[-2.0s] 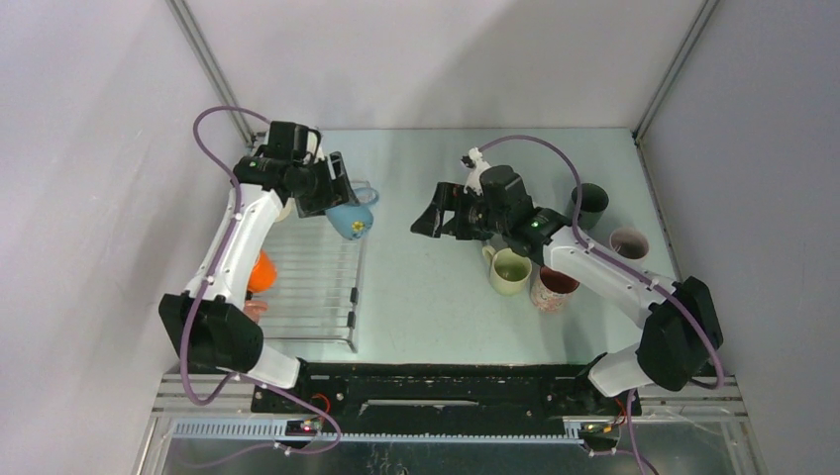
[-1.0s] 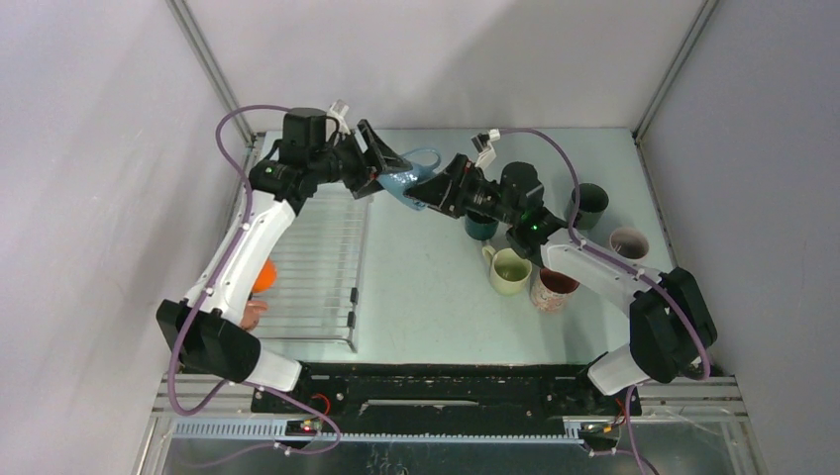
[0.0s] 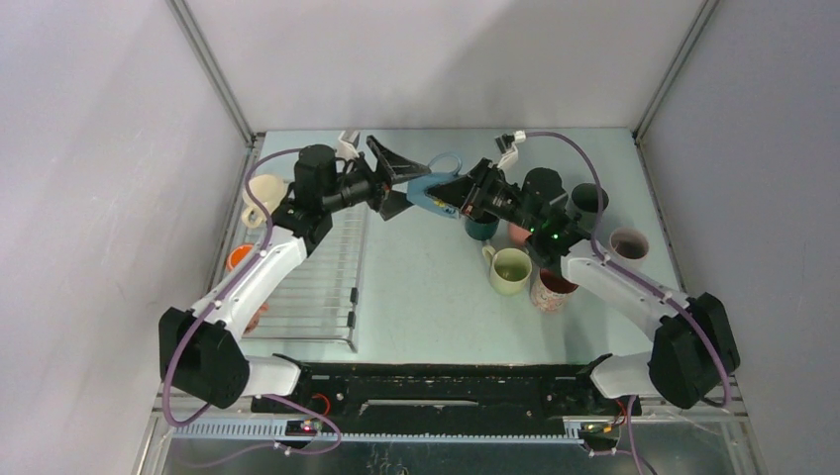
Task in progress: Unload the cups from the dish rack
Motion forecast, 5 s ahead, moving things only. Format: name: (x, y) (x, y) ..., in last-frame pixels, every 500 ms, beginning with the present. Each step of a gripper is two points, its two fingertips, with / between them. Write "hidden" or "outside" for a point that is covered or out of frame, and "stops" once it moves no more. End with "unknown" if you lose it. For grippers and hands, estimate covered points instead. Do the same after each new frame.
light blue mug with flower: (437, 190) (461, 209) (463, 241) (465, 253) (466, 258) stops
robot's left gripper: (418, 196)/(428, 169) (376, 193)/(390, 167) (354, 196)/(377, 178) (353, 203)/(378, 187) (359, 207)/(385, 192) (358, 208)/(385, 193) (358, 210)/(385, 195) (350, 208)/(379, 193) (293, 227)/(328, 205) (233, 264)/(263, 233) (227, 267)/(258, 240)
robot's right gripper: (428, 189)/(430, 190) (452, 215)/(456, 217) (445, 256)/(450, 254) (450, 264)/(455, 262) (453, 269)/(458, 267) (455, 274)/(459, 272) (448, 274)/(461, 268) (445, 270)/(466, 261) (442, 256)/(476, 241) (440, 258)/(473, 243) (438, 261)/(470, 246)

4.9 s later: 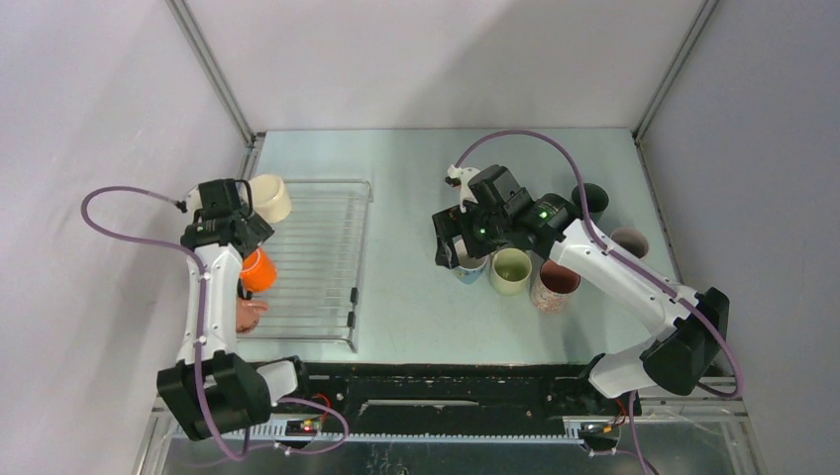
orange mug with black handle: (257, 273) (257, 273) (259, 272) (272, 264) (301, 248) (315, 246) (323, 242) (331, 243) (337, 245) stops
robot's left gripper: (227, 266)/(257, 239) (231, 274)/(262, 251) (237, 278)/(268, 256) (257, 268)/(289, 250) (287, 247)/(320, 232) (301, 251)/(333, 238) (303, 247)/(336, 235) (315, 247)/(347, 234) (323, 251)/(355, 239) (325, 256)/(359, 244) (324, 260)/(358, 246)
robot's right gripper: (438, 260)/(470, 245) (435, 261)/(467, 246) (436, 261)/(467, 246) (436, 260)/(468, 245) (433, 257)/(465, 244) (428, 258)/(460, 247) (425, 260)/(457, 250) (423, 264)/(456, 253) (423, 273)/(455, 262) stops

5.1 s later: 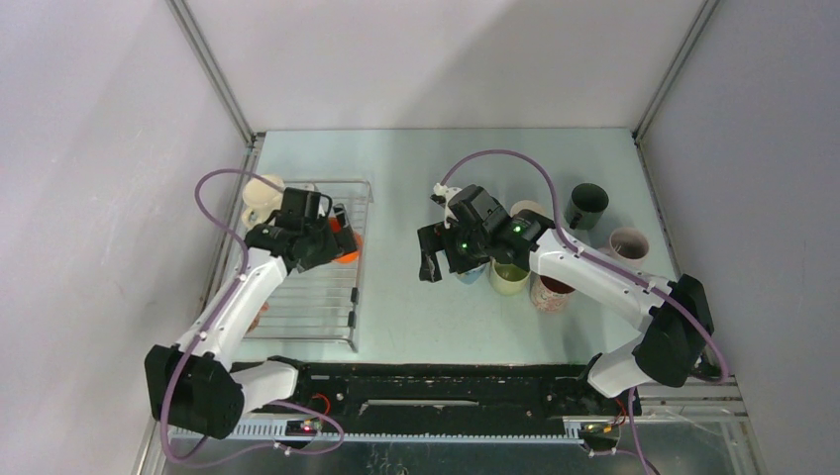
orange mug with black handle: (341, 243) (339, 243) (337, 243) (337, 241) (337, 239) (334, 229) (379, 186) (418, 182) (435, 199) (439, 203) (441, 203)
robot's left gripper: (322, 261)/(357, 247) (296, 249)/(324, 235) (305, 240)/(320, 232) (319, 241)/(326, 237) (322, 239)/(322, 239) (317, 231)/(317, 231) (355, 164)/(355, 164) (411, 176)/(411, 176) (423, 193)/(423, 193) (427, 197)/(427, 197) (429, 199)/(429, 199)
robot's right gripper: (422, 276)/(454, 264) (422, 277)/(454, 265) (427, 279)/(460, 267) (430, 280)/(462, 268) (431, 278)/(464, 265) (435, 272)/(468, 260) (456, 260)/(492, 249) (483, 261)/(521, 253) (498, 267)/(537, 260) stops

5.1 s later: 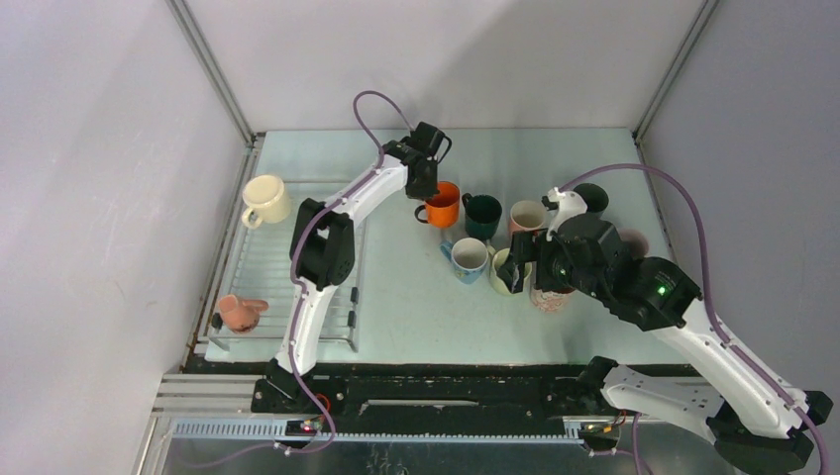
robot's left gripper: (429, 199)/(429, 199) (430, 198)/(431, 198) (428, 197)/(436, 197) (421, 192)/(445, 192) (414, 169)/(449, 168) (376, 163)/(415, 158) (307, 230)/(345, 214) (256, 287)/(286, 257) (229, 321)/(248, 285) (226, 329)/(240, 293) (235, 320)/(246, 296)
robot's right gripper: (501, 270)/(539, 263) (501, 272)/(540, 265) (501, 273)/(539, 266) (500, 273)/(539, 266) (500, 272)/(539, 265) (495, 269)/(533, 262) (485, 271)/(521, 264) (471, 269)/(505, 261) stops

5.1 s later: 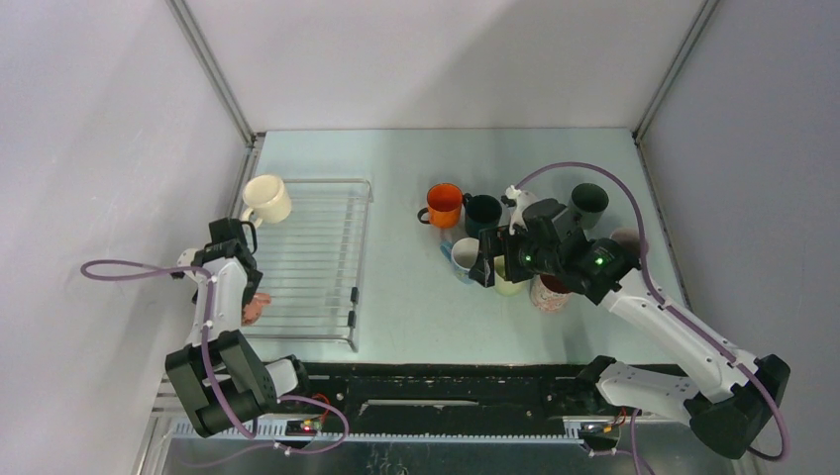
small salmon-pink mug: (247, 308) (256, 306) (263, 292) (271, 278) (294, 262) (328, 239) (395, 225) (430, 225) (453, 228) (468, 224) (474, 224)
robot's left gripper: (236, 317)/(246, 295) (242, 313)/(257, 292) (247, 296)/(265, 276) (256, 282)/(276, 265) (274, 262)/(297, 247) (319, 237)/(343, 226) (389, 224)/(409, 211) (432, 228)/(447, 214) (451, 229)/(464, 215) (467, 230)/(477, 216) (476, 229)/(483, 214)
robot's right gripper: (472, 273)/(505, 264) (473, 272)/(506, 264) (473, 272)/(506, 264) (472, 272)/(506, 264) (469, 270)/(502, 262) (464, 262)/(496, 258) (457, 262)/(484, 262) (460, 237)/(479, 236) (466, 224)/(475, 226) (468, 224)/(471, 224) (474, 223)/(474, 223)

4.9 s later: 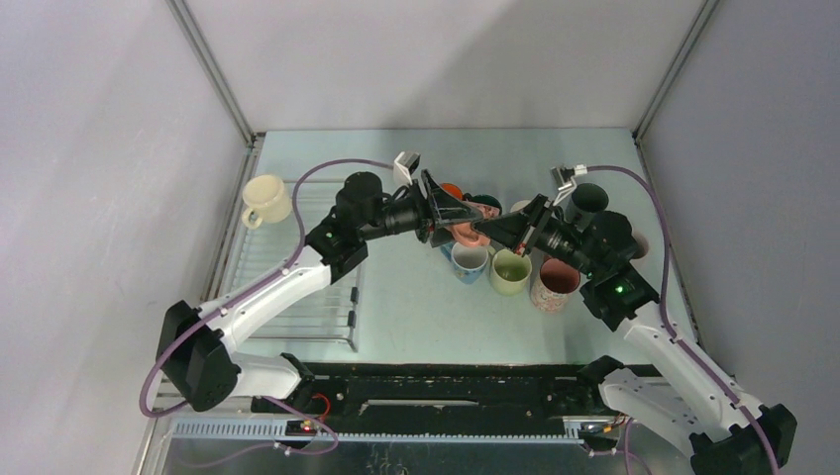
small salmon-pink mug: (474, 224) (473, 224) (468, 221) (458, 225) (459, 226) (483, 232) (552, 252) (619, 285) (619, 292) (612, 294) (607, 294)
robot's left gripper: (475, 229)/(482, 215) (476, 228)/(483, 213) (472, 225)/(479, 210) (464, 229)/(473, 209) (452, 225)/(463, 201) (419, 226)/(438, 205) (408, 224)/(433, 211) (407, 225)/(436, 220) (414, 236)/(444, 234) stops
robot's right gripper: (474, 224)/(474, 224) (474, 222)/(474, 222) (469, 220)/(469, 220) (459, 222)/(459, 222) (458, 222)/(458, 222) (477, 232)/(477, 232) (553, 244)/(553, 244) (621, 276)/(621, 276) (613, 284)/(613, 284) (605, 286)/(605, 286) (599, 285)/(601, 287)

